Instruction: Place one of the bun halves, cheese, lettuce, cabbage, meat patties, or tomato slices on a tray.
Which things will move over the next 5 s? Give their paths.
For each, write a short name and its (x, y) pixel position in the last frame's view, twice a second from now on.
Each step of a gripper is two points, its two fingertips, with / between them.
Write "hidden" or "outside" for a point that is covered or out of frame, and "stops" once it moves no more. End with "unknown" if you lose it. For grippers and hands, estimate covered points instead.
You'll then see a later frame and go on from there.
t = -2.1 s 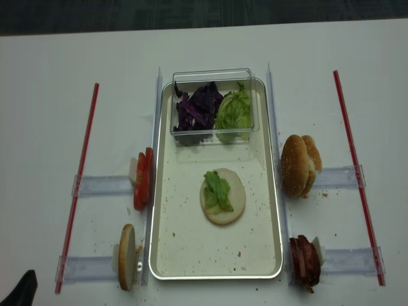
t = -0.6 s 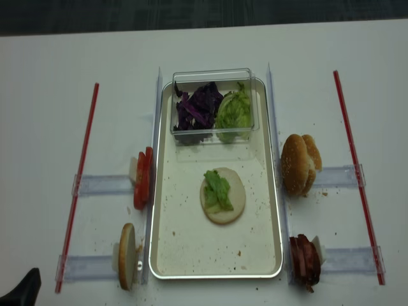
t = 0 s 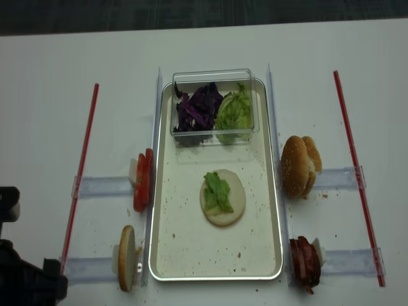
black robot gripper: (0, 305)/(50, 305) (15, 256)/(64, 255) (29, 206)/(78, 205) (57, 187)/(105, 186) (90, 177)/(137, 178) (123, 167)/(168, 170) (130, 169)/(174, 171) (137, 174)/(174, 176) (140, 178)/(172, 180) (141, 179)/(162, 181) (142, 179)/(154, 180)

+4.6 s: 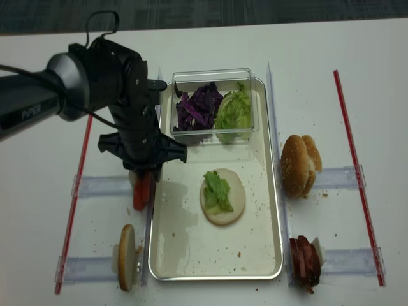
red tomato slice: (147, 175) (146, 176) (146, 175) (151, 166) (207, 163) (227, 166) (226, 182) (224, 190) (222, 191) stops
black robot gripper: (142, 179)/(157, 181) (142, 178)/(153, 180) (142, 176)/(151, 177) (148, 168)/(156, 170) (203, 167)/(209, 169) (222, 169)/(229, 171) (222, 184)/(228, 186) (215, 191)/(232, 192) (206, 186)/(228, 184) (196, 177)/(220, 173) (192, 162)/(216, 160)

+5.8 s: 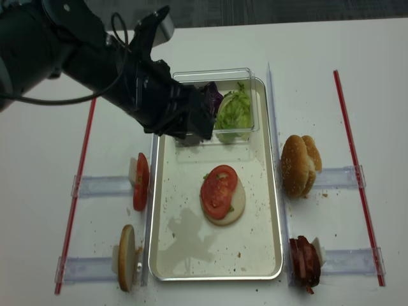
black robot gripper: (184, 138)/(210, 139) (128, 144)/(158, 148) (74, 150)/(107, 156) (29, 160)/(63, 159) (24, 211)/(59, 208) (15, 231)/(47, 228) (7, 251)/(35, 248) (0, 268)/(25, 266) stops

